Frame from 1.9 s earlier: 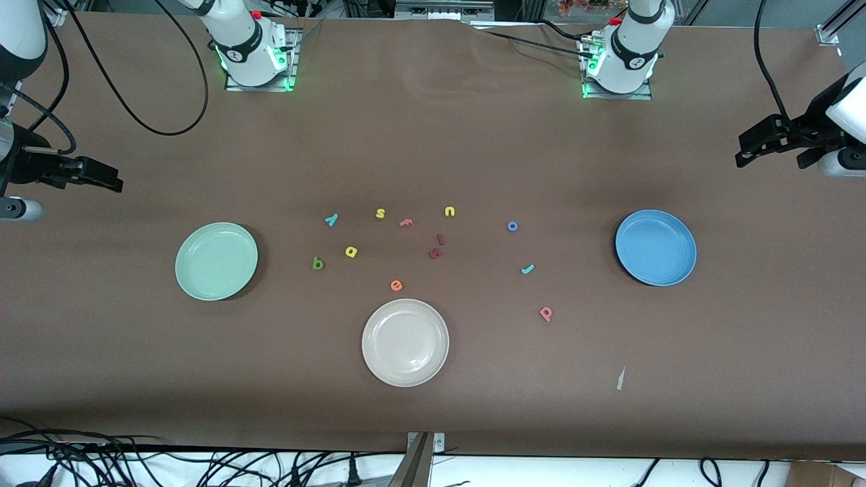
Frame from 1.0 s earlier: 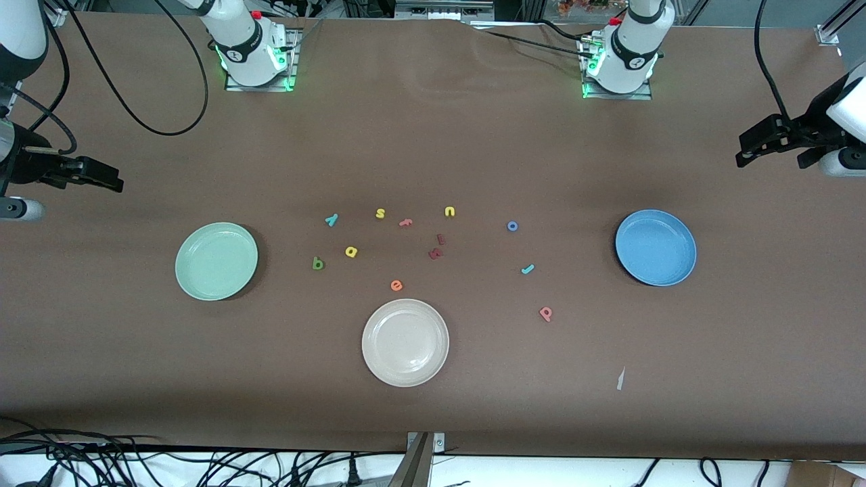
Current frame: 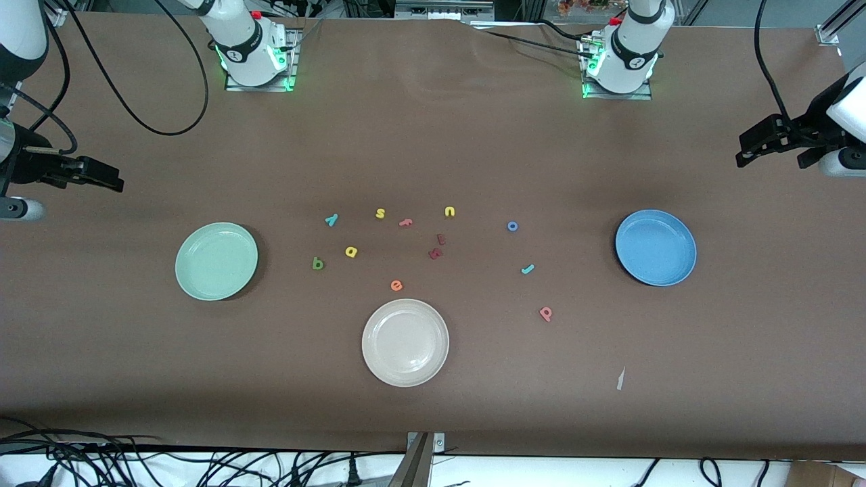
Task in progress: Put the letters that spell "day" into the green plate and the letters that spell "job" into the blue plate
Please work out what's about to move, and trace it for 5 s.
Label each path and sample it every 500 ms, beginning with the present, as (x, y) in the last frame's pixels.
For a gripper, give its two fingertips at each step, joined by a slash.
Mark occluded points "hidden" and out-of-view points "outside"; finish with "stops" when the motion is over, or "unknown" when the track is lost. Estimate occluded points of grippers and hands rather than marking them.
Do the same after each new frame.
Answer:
robot's left gripper: (740, 161)/(796, 162) (738, 160)/(794, 162) (737, 159)/(794, 161) (731, 157)/(788, 159) (730, 156)/(787, 159) (730, 156)/(786, 159) (729, 156)/(786, 158) (729, 155)/(786, 158) (728, 155)/(785, 158) (723, 153)/(779, 157) (697, 154)/(753, 161)
robot's right gripper: (69, 184)/(120, 187) (69, 184)/(120, 187) (69, 184)/(120, 187) (69, 184)/(120, 188) (75, 186)/(126, 188) (77, 186)/(128, 189) (77, 185)/(127, 188) (79, 186)/(130, 188) (82, 186)/(133, 188) (96, 188)/(146, 188) (129, 204)/(175, 203)

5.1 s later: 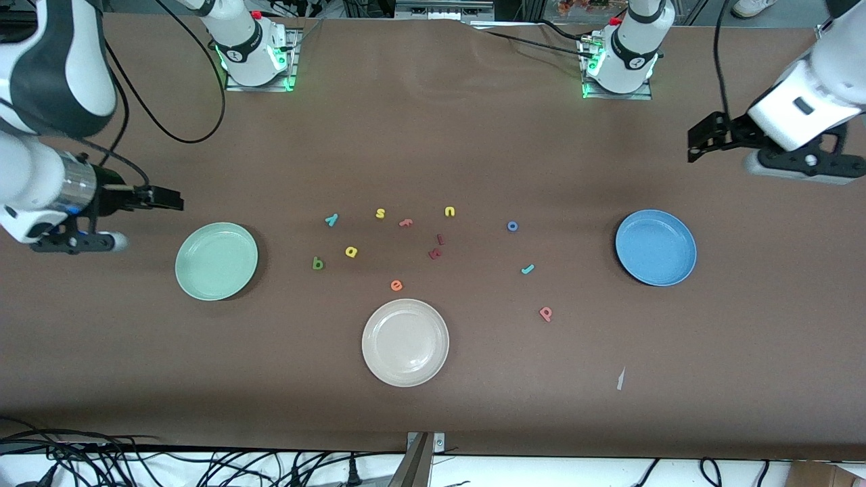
green letter d: (318, 264) (318, 264) (318, 264) (318, 264) (318, 264) (318, 264) (318, 264) (318, 264) (304, 262) (276, 260) (248, 257)
robot's left gripper: (690, 157)/(744, 164) (622, 191)/(670, 202) (564, 212)/(604, 226) (539, 230)/(575, 244) (515, 249)/(548, 263) (513, 257)/(545, 271) (512, 259)/(543, 274) (509, 256)/(539, 271) (516, 262)/(536, 272) (525, 268)/(531, 271) (573, 267)/(580, 269)
robot's right gripper: (136, 207)/(181, 206) (186, 235)/(228, 236) (249, 233)/(288, 241) (277, 242)/(312, 249) (297, 254)/(331, 261) (301, 257)/(330, 263) (304, 262)/(329, 267) (309, 265)/(324, 268) (309, 263)/(319, 265) (242, 258)/(253, 259) (223, 257)/(234, 257)

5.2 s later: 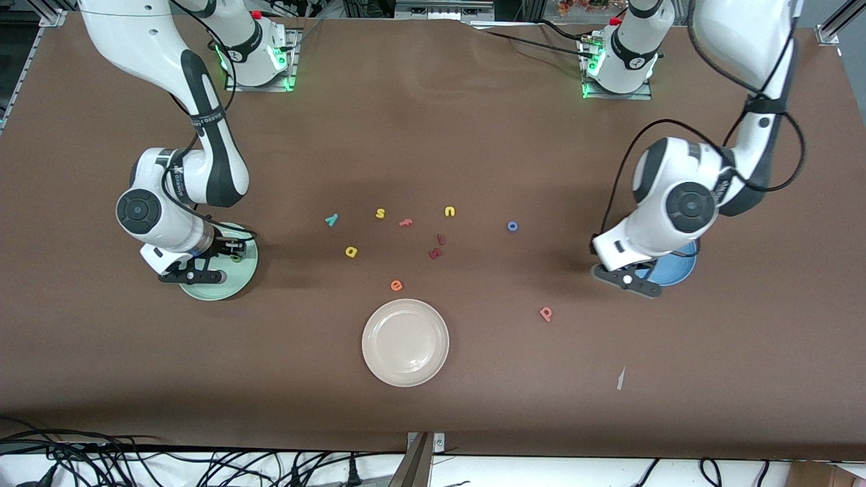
teal letter y: (332, 219) (332, 219) (332, 219) (332, 219) hidden hidden hidden hidden hidden (208, 242) (210, 249)
robot's left gripper: (602, 258)/(610, 261) (650, 235)/(657, 238) (640, 231)/(668, 244) (579, 261)/(605, 278) (544, 288)/(570, 305) (534, 290)/(560, 307) (533, 298)/(558, 314) (535, 302)/(555, 315) (539, 307)/(548, 313) (562, 307)/(572, 313) (634, 255)/(644, 260)
robot's right gripper: (219, 254)/(238, 254) (237, 238)/(272, 246) (281, 223)/(311, 240) (305, 213)/(330, 232) (315, 209)/(339, 227) (323, 214)/(340, 226) (329, 220)/(336, 225) (282, 221)/(290, 225) (210, 229)/(219, 231) (193, 237)/(215, 242) (204, 236)/(239, 248)

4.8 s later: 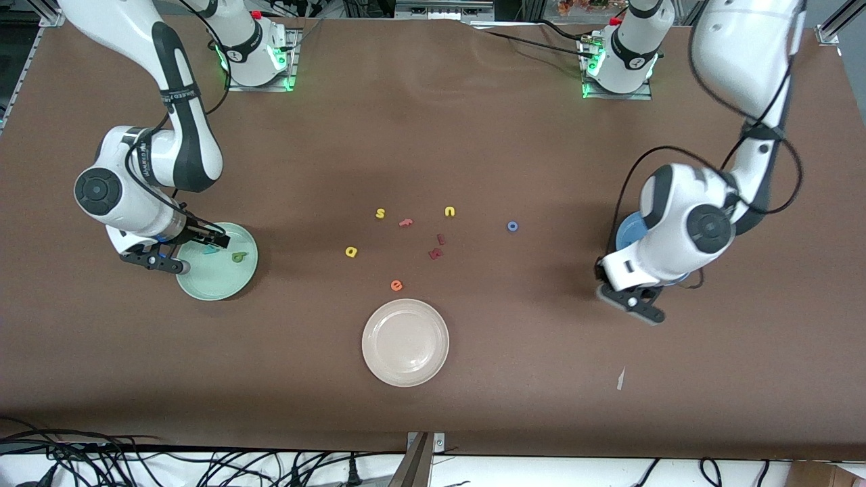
yellow letter a: (350, 252) (350, 252) (350, 252) hidden hidden hidden hidden hidden hidden hidden (221, 249)
robot's left gripper: (603, 284)/(613, 290) (656, 227)/(667, 233) (657, 217)/(684, 232) (573, 218)/(602, 235) (518, 211)/(546, 223) (494, 211)/(520, 223) (495, 215)/(515, 223) (502, 222)/(518, 228) (504, 225)/(515, 230) (518, 239)/(528, 243) (607, 241)/(618, 246)
robot's right gripper: (188, 235)/(223, 244) (241, 234)/(274, 249) (294, 237)/(323, 258) (331, 240)/(357, 261) (337, 243)/(362, 263) (345, 248)/(360, 260) (350, 251)/(358, 258) (284, 248)/(295, 253) (230, 249)/(242, 250) (212, 248)/(237, 252) (206, 242)/(246, 246)

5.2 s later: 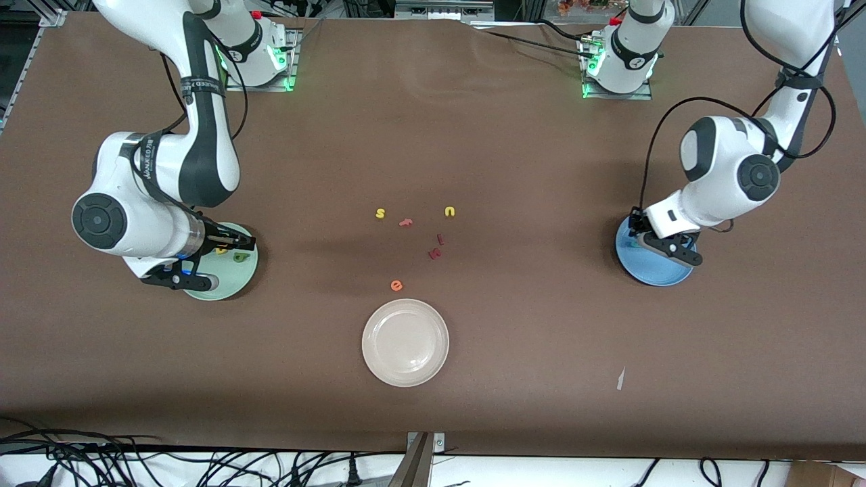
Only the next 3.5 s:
robot's left gripper: (631, 233)/(642, 238) (654, 226)/(673, 235) (659, 223)/(695, 240) (699, 194)/(744, 212) (744, 144)/(803, 160) (727, 162)/(786, 169) stops
robot's right gripper: (208, 238)/(248, 244) (214, 239)/(257, 243) (174, 229)/(224, 229) (104, 206)/(156, 211) (61, 170)/(114, 179) (61, 171)/(114, 178) (68, 174)/(121, 179) (75, 173)/(128, 177)

